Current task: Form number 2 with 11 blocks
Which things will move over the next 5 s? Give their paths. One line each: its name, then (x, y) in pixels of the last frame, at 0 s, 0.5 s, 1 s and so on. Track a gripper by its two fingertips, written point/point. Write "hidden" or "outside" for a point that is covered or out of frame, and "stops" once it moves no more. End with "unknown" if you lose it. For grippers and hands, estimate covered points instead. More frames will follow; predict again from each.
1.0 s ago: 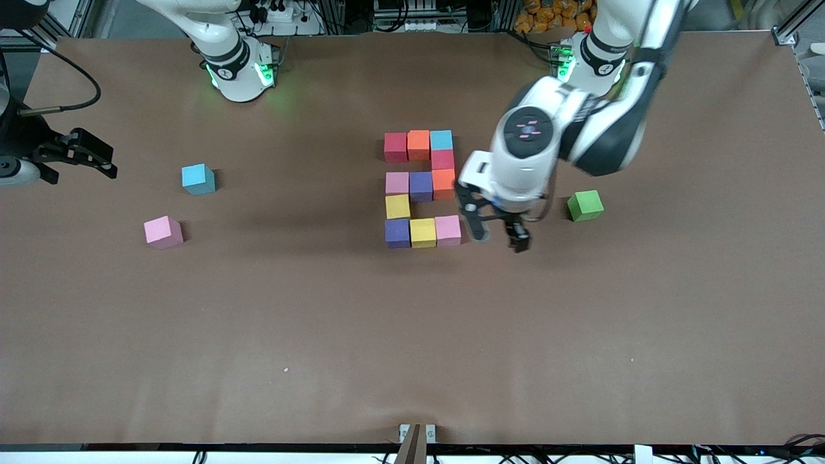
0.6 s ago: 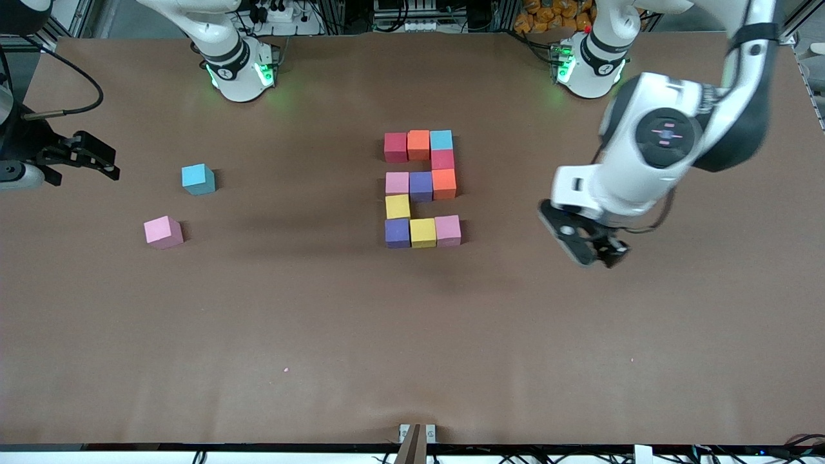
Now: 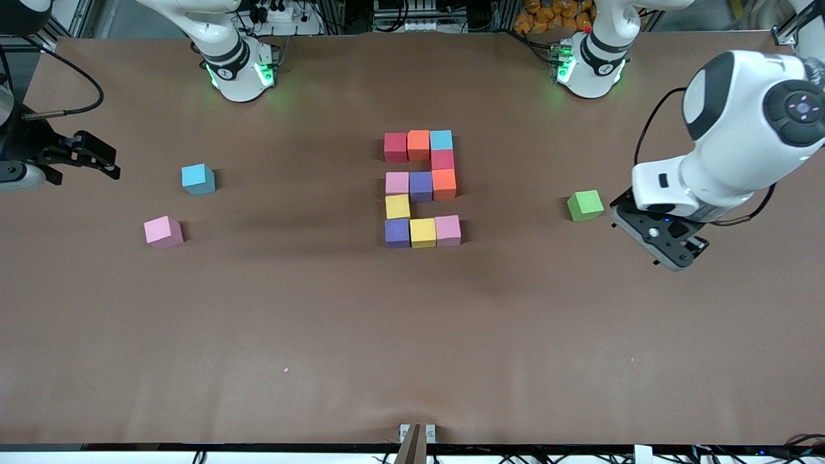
robot's left gripper: (616, 227)/(655, 260) (631, 224)/(671, 256) (632, 217)/(679, 241) (625, 213)/(676, 221) (625, 206)/(674, 199) (637, 206)/(686, 195) (648, 208)/(698, 196) (642, 206)/(691, 193) (655, 196)/(704, 182) (662, 196)/(710, 182) (662, 190)/(711, 177)

